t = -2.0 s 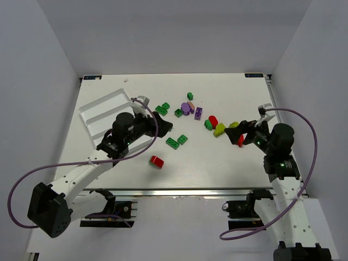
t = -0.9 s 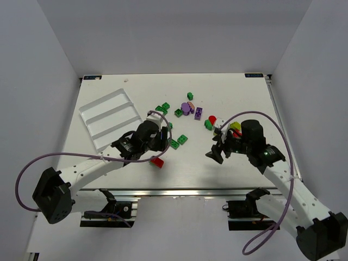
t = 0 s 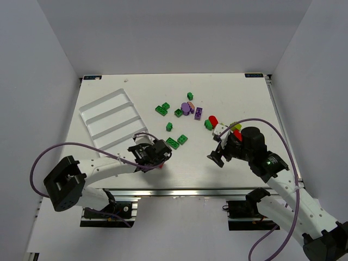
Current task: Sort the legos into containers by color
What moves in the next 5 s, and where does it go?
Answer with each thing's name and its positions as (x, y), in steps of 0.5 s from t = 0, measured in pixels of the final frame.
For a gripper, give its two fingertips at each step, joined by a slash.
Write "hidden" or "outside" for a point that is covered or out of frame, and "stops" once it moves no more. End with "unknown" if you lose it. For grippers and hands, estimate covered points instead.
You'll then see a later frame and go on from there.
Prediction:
red rounded brick: (157, 162) (157, 162) hidden hidden hidden (192, 147) (189, 152) (189, 158) (187, 156) (185, 154) (183, 152)
small green square brick: hidden hidden hidden hidden hidden (195, 143) (194, 151) (195, 158) (195, 156) (196, 153) (197, 150)
robot's left gripper: (150, 164)/(163, 156) (153, 164)/(166, 156) (152, 163)/(164, 156) (154, 160)/(161, 156) (168, 152)/(174, 151) (193, 141)/(198, 146) (190, 149)/(191, 157) (192, 155)/(193, 163) (192, 154)/(193, 163) (190, 154)/(191, 162) (181, 141)/(185, 149)
robot's right gripper: (207, 156)/(215, 140) (207, 156)/(215, 140) (207, 156)/(215, 139) (207, 156)/(215, 139) (204, 158)/(211, 142) (198, 153)/(200, 133) (200, 162)/(198, 140) (195, 163)/(194, 144) (193, 160)/(192, 152) (193, 160)/(192, 152) (196, 151)/(197, 143)

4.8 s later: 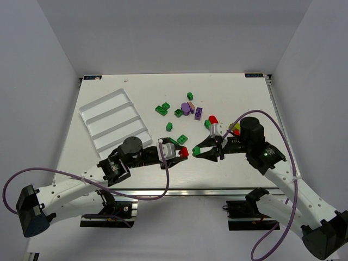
red rounded brick: (183, 152) hidden hidden hidden (120, 100) (119, 101) (119, 101) (119, 101) (119, 101) (119, 101) hidden
small green square brick: (196, 151) (198, 146) (200, 140) (201, 137) (201, 137) (188, 138) (152, 109) hidden hidden hidden (121, 117)
robot's left gripper: (186, 148)/(188, 156) (138, 102)/(144, 103) (114, 91)/(120, 88) (111, 96)/(116, 93) (107, 95)/(119, 89) (115, 93)/(119, 90) (115, 93)/(124, 89) (100, 93)/(113, 89) (102, 94)/(114, 89) (104, 94)/(116, 90) (127, 94)/(127, 94)
robot's right gripper: (195, 155)/(195, 147) (199, 141)/(202, 134) (199, 140)/(202, 134) (197, 141)/(201, 134) (197, 141)/(201, 134) (188, 144)/(191, 137) (141, 112)/(143, 106) (125, 120)/(128, 114) (122, 111)/(125, 106) (124, 114)/(129, 105) (174, 107)/(174, 106)

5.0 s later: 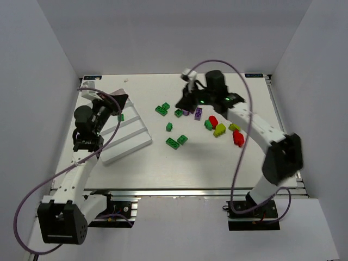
red oblong brick: (237, 137) hidden hidden (237, 137) (237, 137) (236, 137) (234, 133) (231, 127) (215, 127) (203, 128) (198, 132)
red studded brick: (240, 140) hidden hidden (240, 140) (240, 140) (240, 141) hidden hidden hidden (207, 131) (202, 134)
robot's left gripper: (127, 94)/(127, 94) (155, 113)/(166, 112) (173, 120)/(181, 122) (163, 113)/(175, 117) (155, 107)/(168, 111) (149, 102)/(164, 107) (155, 106)/(169, 112) (167, 111)/(179, 119) (178, 118)/(188, 126) (184, 122)/(192, 128) (186, 122)/(193, 127)
robot's right gripper: (174, 107)/(174, 107) (203, 140)/(210, 129) (211, 133)/(215, 127) (219, 129)/(235, 122) (233, 134)/(247, 131) (232, 142)/(245, 139) (233, 143)/(242, 141) (230, 134)/(238, 132) (211, 136)/(218, 129) (204, 137)/(210, 129) (198, 139)/(204, 131)

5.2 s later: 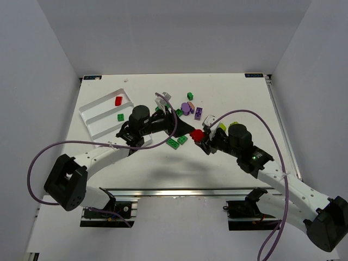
red oblong brick: (195, 134) (195, 133) (193, 134) (193, 133) (193, 132) (186, 132) (180, 140) (179, 147) (180, 148) (179, 146) (167, 129)
red studded brick: (200, 136) (198, 135) (197, 136) (197, 135) (197, 135) (190, 134) (185, 142) (185, 149) (186, 149) (187, 148) (191, 142)
robot's left gripper: (187, 124)/(194, 128) (188, 128)/(195, 131) (190, 129)/(193, 130) (190, 129)/(194, 130) (191, 129)/(194, 130) (183, 128)/(187, 131) (180, 134)/(181, 141) (181, 144)/(181, 152) (181, 145)/(181, 153) (181, 142)/(181, 151) (166, 124)/(168, 131)
robot's right gripper: (195, 142)/(201, 134) (193, 140)/(199, 132) (192, 141)/(198, 133) (193, 139)/(200, 131) (193, 139)/(200, 131) (192, 146)/(202, 130) (191, 160)/(193, 141) (187, 160)/(187, 142) (184, 153)/(184, 145) (186, 152)/(186, 144) (190, 146)/(192, 138)

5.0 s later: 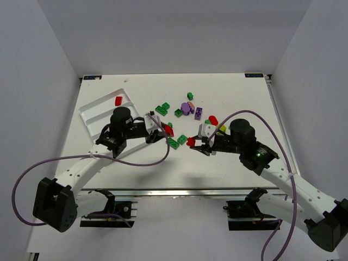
red oblong brick: (169, 130) (126, 105) hidden hidden (113, 106) hidden hidden (113, 106) stops
red studded brick: (191, 142) (193, 139) (193, 140) (193, 140) (194, 138) (193, 134) (194, 124) (201, 113) (191, 121) (180, 129) (177, 129)
robot's left gripper: (168, 126)/(170, 133) (119, 101)/(125, 101) (100, 96)/(106, 93) (97, 101)/(109, 95) (109, 91)/(112, 90) (165, 109)/(171, 108) (151, 102)/(161, 105) (162, 115)/(169, 125) (173, 124)/(178, 137) (175, 126)/(181, 138) (178, 129)/(183, 135)
robot's right gripper: (190, 146)/(191, 138) (191, 143)/(194, 135) (191, 144)/(193, 136) (191, 144)/(193, 137) (191, 142)/(194, 135) (192, 139)/(195, 133) (182, 127)/(186, 122) (205, 105)/(208, 105) (194, 117)/(195, 117) (180, 128)/(181, 128) (177, 128)/(178, 128)

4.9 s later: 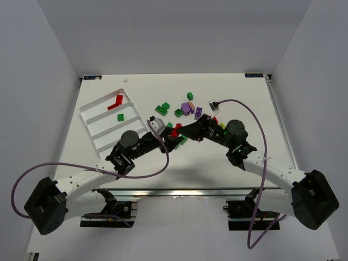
red studded brick: (177, 130) (177, 128) (176, 127) (177, 128) (177, 129) hidden hidden (102, 109) (102, 109) (102, 109) hidden
robot's left gripper: (177, 129)/(183, 137) (176, 127)/(181, 133) (173, 126)/(179, 132) (175, 128)/(179, 132) (173, 127)/(177, 131) (132, 97)/(137, 96) (105, 104)/(109, 101) (96, 106)/(103, 102) (102, 104)/(103, 104) (132, 91)/(136, 88) (131, 94)/(138, 92)
robot's right gripper: (176, 129)/(178, 129) (177, 126)/(179, 126) (175, 127)/(177, 127) (173, 129)/(176, 129) (174, 128)/(182, 126) (192, 120)/(192, 120) (190, 127)/(190, 127) (191, 127)/(191, 126) (194, 124)/(195, 122) (199, 104)/(206, 100) (206, 122)/(219, 115)

